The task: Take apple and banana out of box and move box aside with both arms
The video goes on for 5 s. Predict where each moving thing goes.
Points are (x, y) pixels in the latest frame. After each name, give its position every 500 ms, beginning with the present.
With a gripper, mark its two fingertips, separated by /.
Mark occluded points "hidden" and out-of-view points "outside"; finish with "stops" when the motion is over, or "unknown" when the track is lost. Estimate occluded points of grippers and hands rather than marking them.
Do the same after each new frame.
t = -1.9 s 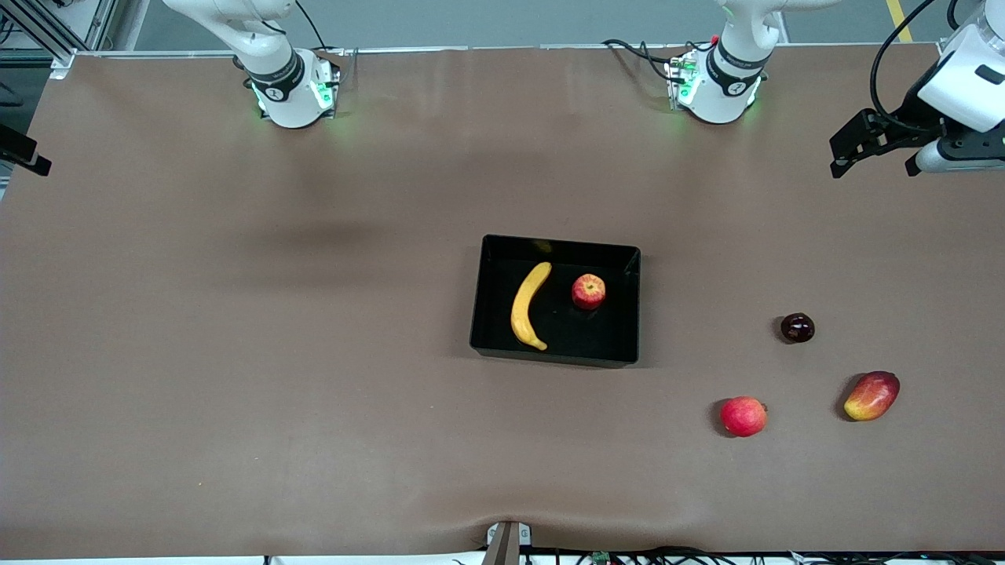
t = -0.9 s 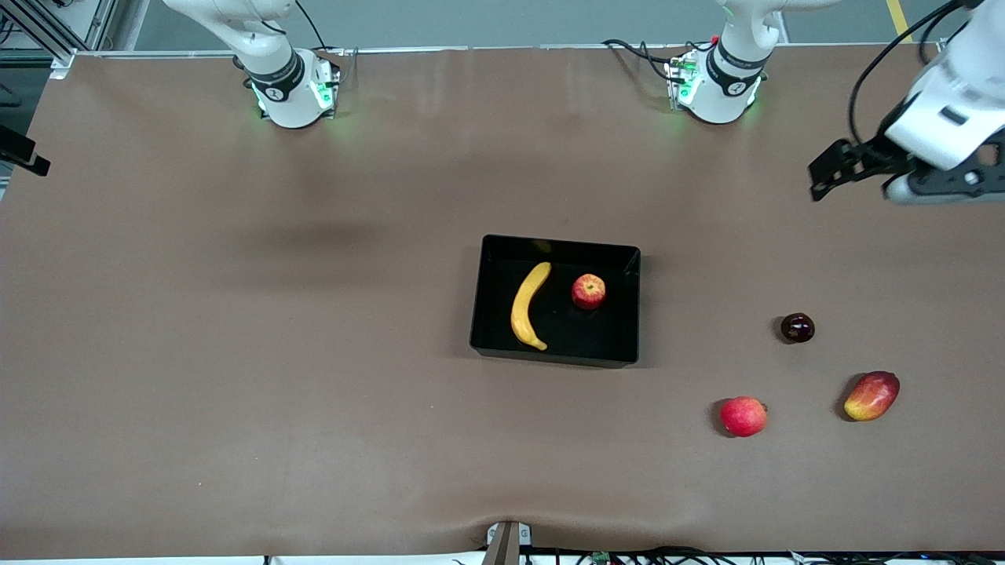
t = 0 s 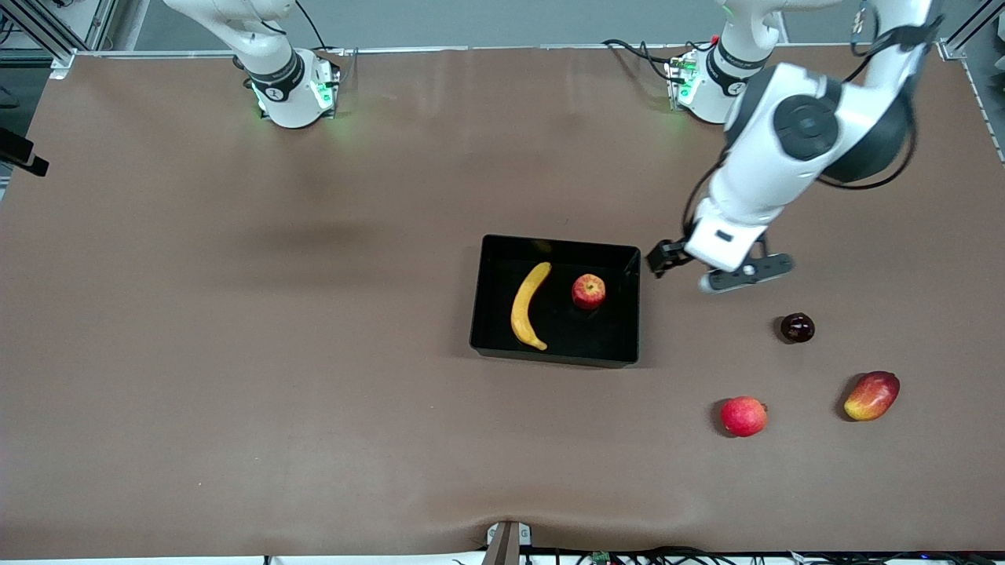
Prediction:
red-yellow apple: (589, 292) (589, 292) (589, 292) (589, 292) hidden hidden (609, 303) hidden hidden hidden (758, 347)
robot's left gripper: (658, 274)/(706, 262) (603, 295)/(644, 279) (577, 297)/(617, 282) (571, 294)/(610, 279) (569, 291)/(607, 279) (574, 297)/(603, 288) (588, 305)/(621, 292) (654, 324)/(692, 317) (705, 335)/(741, 332) (722, 352)/(756, 348) (728, 350)/(761, 346)

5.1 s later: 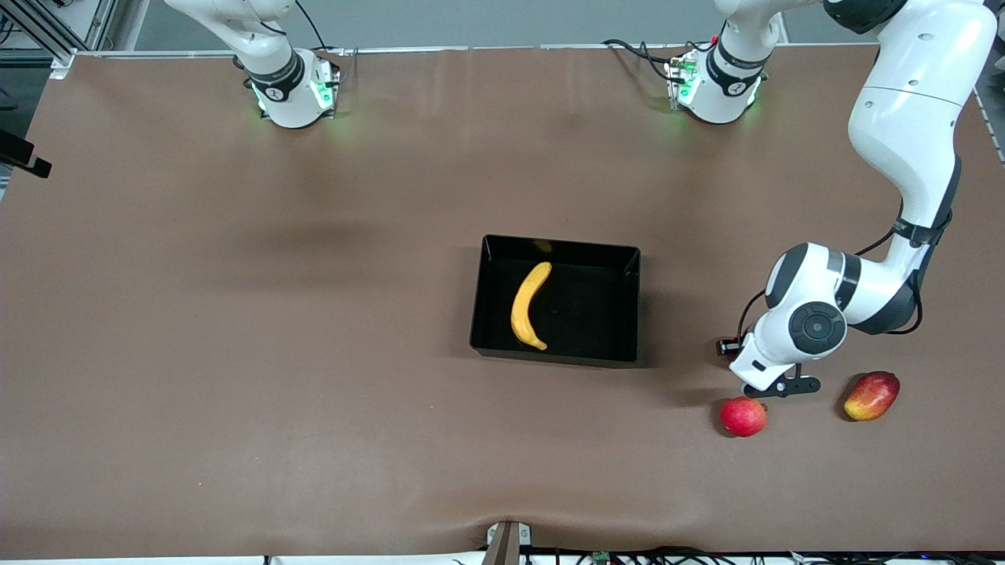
yellow banana: (528, 306) (528, 306) (528, 306) (528, 306) (528, 306) (528, 306) (528, 306) (533, 309) (541, 314) (573, 327) (661, 363)
robot's left gripper: (729, 350)/(762, 346) (742, 350)/(776, 347) (745, 355)/(788, 351) (728, 357)/(778, 353) (646, 321)/(698, 314) (536, 292)/(582, 292) (511, 298)/(553, 302) (517, 303)/(544, 306) (523, 314)/(539, 315) (542, 317)/(561, 318) (637, 351)/(656, 354)
robot's right gripper: outside/(46, 171) outside/(45, 172) outside/(46, 174) outside/(44, 175) outside/(44, 176) outside/(44, 177) outside/(46, 179) outside/(48, 182) outside/(54, 188) outside/(53, 188) (11, 186)/(69, 190)

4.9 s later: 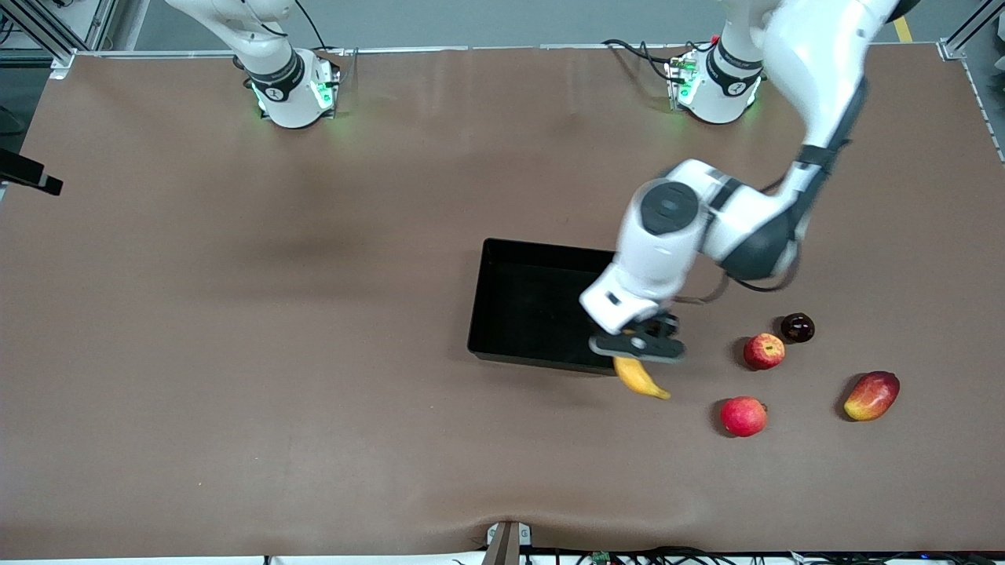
yellow banana: (634, 352) (729, 391) (758, 398) (788, 405) (801, 409) stops
black rectangular box: (556, 306) (556, 306) (556, 306) (556, 306) (556, 306) (556, 306) (556, 306) (564, 308) (546, 328) (432, 336) (298, 323)
robot's left gripper: (611, 343)/(630, 345) (711, 367)/(730, 372) (800, 382)/(818, 391) (798, 398)/(814, 407) (787, 397)/(807, 408) (806, 400)/(854, 420) (840, 371)/(895, 386) (848, 328)/(909, 328) (853, 291)/(921, 290) (872, 247)/(950, 243) (875, 221)/(951, 215)
robot's right gripper: (2, 183)/(58, 189) (22, 189)/(79, 191) (100, 211)/(150, 207) (201, 254)/(247, 251) (349, 282)/(395, 288) (427, 291)/(470, 298) (460, 294)/(495, 300) (487, 295)/(495, 297) (468, 306)/(470, 306) (344, 315)/(347, 315) (216, 318)/(218, 318)

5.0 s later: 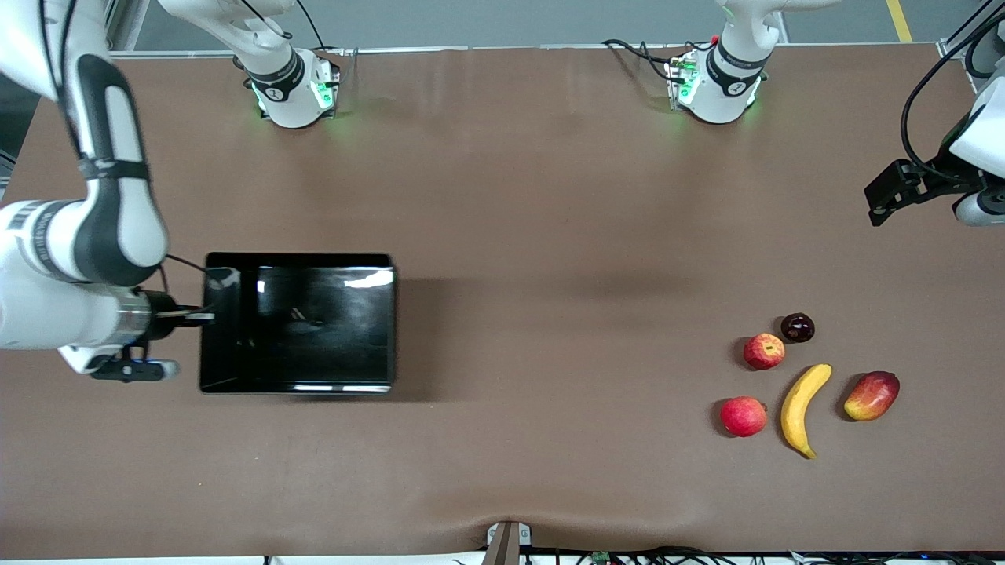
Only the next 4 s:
black rectangular box: (298, 323) (240, 326) (218, 326) stops
robot's left gripper: (875, 221)/(951, 215) (873, 210)/(948, 204) (868, 206)/(942, 201) (862, 205)/(936, 200) (856, 203)/(929, 199) stops
robot's right gripper: (216, 318)/(218, 318) (159, 324)/(161, 324) (144, 323)/(146, 323) (139, 320)/(153, 320) (103, 343)/(146, 336) (94, 347)/(147, 338) (62, 248)/(130, 242) (54, 171)/(124, 166) (45, 174)/(113, 168)

